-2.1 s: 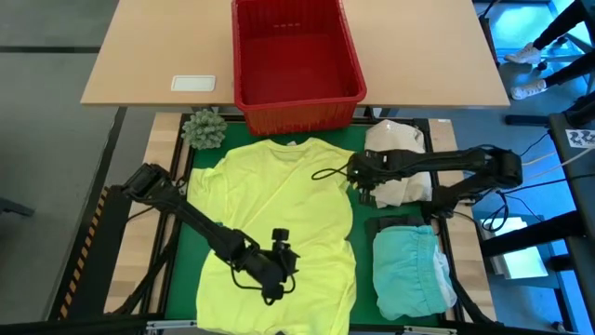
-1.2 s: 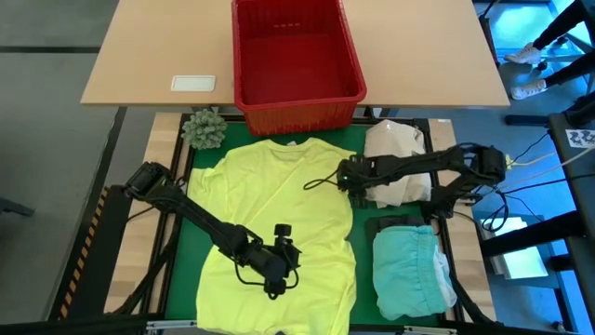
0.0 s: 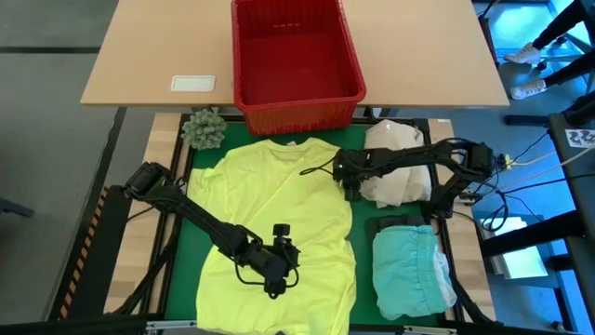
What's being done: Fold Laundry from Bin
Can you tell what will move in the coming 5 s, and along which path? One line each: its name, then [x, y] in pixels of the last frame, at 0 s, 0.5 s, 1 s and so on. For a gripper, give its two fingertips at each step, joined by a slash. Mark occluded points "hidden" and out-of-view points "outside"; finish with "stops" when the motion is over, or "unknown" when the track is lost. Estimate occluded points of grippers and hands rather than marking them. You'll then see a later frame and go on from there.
neon yellow t-shirt: [275, 235] [274, 235] [272, 237] [268, 243] [263, 248] stops
robot's left gripper: [301, 254]/[299, 265] [301, 254]/[299, 265] [296, 251]/[295, 263] [270, 236]/[271, 248] [252, 230]/[255, 241] [252, 229]/[255, 240] [256, 213]/[259, 223] [275, 202]/[275, 213] [278, 198]/[278, 208] [275, 195]/[275, 196] [236, 167]/[236, 167]
robot's right gripper: [347, 186]/[347, 178] [351, 172]/[351, 172] [327, 168]/[327, 168] [294, 173]/[294, 172] [272, 183]/[272, 183] [281, 189]/[280, 178] [313, 208]/[311, 199] [313, 212]/[312, 203] [313, 213]/[312, 205] [312, 219]/[311, 210] [316, 232]/[315, 223]

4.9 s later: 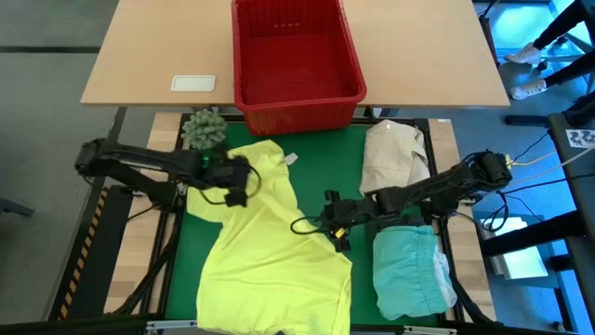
neon yellow t-shirt: [263, 248] [260, 250] [260, 250] [262, 248] [270, 233] [275, 220] stops
robot's left gripper: [247, 172]/[247, 172] [223, 175]/[224, 175] [219, 173]/[219, 173] [219, 165]/[219, 165] [219, 156]/[219, 156] [226, 150]/[226, 150] [227, 153]/[227, 153] stops
robot's right gripper: [316, 232]/[314, 222] [318, 240]/[316, 231] [321, 281]/[318, 271] [325, 276]/[323, 268] [341, 240]/[343, 232] [351, 211]/[354, 203] [355, 237]/[356, 228] [361, 244]/[359, 235] [365, 245]/[361, 237] [361, 245]/[359, 239] [356, 233]/[356, 233]

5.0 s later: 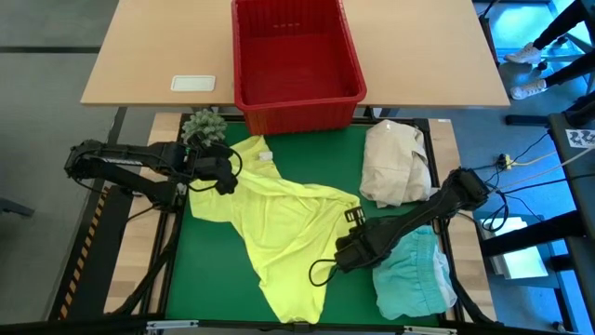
neon yellow t-shirt: [275, 220] [271, 220] [266, 223] stops
robot's left gripper: [228, 156]/[228, 156] [216, 149]/[216, 149] [209, 163]/[209, 163] [204, 180]/[204, 180] [194, 201]/[194, 201] [198, 203]/[201, 210] [241, 223]/[241, 233] [246, 214]/[247, 223] [247, 182]/[248, 190] [226, 181]/[229, 189] [213, 206]/[217, 213]
robot's right gripper: [356, 233]/[356, 233] [337, 231]/[337, 230] [310, 253]/[310, 253] [299, 280]/[299, 280] [293, 292]/[293, 292] [293, 294]/[293, 294] [293, 294]/[292, 292] [317, 302]/[311, 290] [317, 303]/[317, 301] [327, 280]/[327, 280] [346, 244]/[346, 244]

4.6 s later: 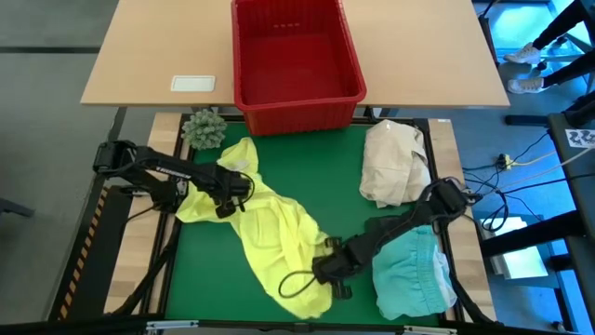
robot's left gripper: [222, 186]/[224, 194] [212, 212]/[216, 219] [221, 206]/[225, 213] [245, 230]/[246, 238] [227, 242]/[228, 250] [224, 244]/[225, 252] [248, 235]/[249, 242] [262, 230]/[262, 238] [239, 193]/[240, 200] [223, 187]/[225, 194] [211, 184]/[215, 188]
robot's right gripper: [331, 271]/[331, 271] [350, 234]/[350, 234] [346, 217]/[346, 216] [320, 257]/[320, 257] [337, 248]/[337, 248] [337, 252]/[337, 252] [333, 241]/[333, 240] [348, 248]/[348, 237] [333, 213]/[334, 205] [333, 210]/[333, 209] [350, 189]/[350, 189]

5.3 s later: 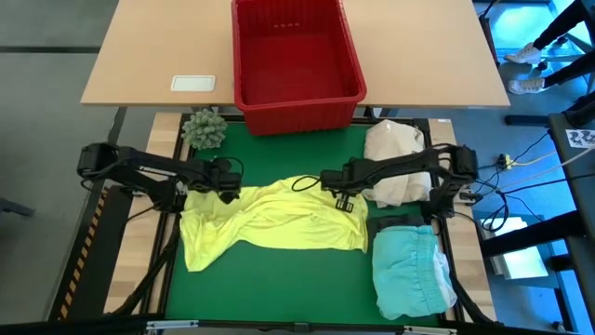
robot's left gripper: [214, 177]/[218, 181] [240, 185]/[243, 190] [255, 218]/[256, 223] [224, 211]/[226, 216] [223, 209]/[226, 213] [222, 212]/[225, 217] [225, 216]/[227, 221] [225, 217]/[228, 222] [253, 216]/[255, 222] [306, 213]/[304, 226] [310, 205]/[307, 217]
robot's right gripper: [348, 187]/[348, 186] [332, 200]/[332, 199] [353, 220]/[353, 218] [350, 228]/[351, 216] [338, 242]/[338, 229] [346, 223]/[347, 211] [347, 208]/[349, 197] [360, 207]/[362, 200] [350, 207]/[353, 199] [342, 199]/[346, 191] [338, 196]/[341, 188]

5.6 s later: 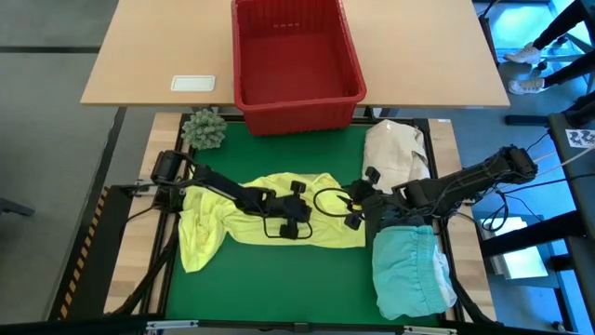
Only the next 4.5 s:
robot's left gripper: [313, 210]/[312, 211] [312, 207]/[312, 207] [304, 180]/[304, 180] [299, 157]/[299, 157] [294, 146]/[294, 146] [292, 138]/[292, 138] [292, 133]/[292, 133] stops
robot's right gripper: [338, 196]/[342, 188] [343, 195]/[346, 187] [343, 201]/[346, 193] [331, 192]/[337, 178] [326, 185]/[331, 169] [309, 187]/[314, 170] [297, 188]/[304, 172] [284, 198]/[289, 179] [288, 184]/[298, 166] [302, 168]/[310, 161]

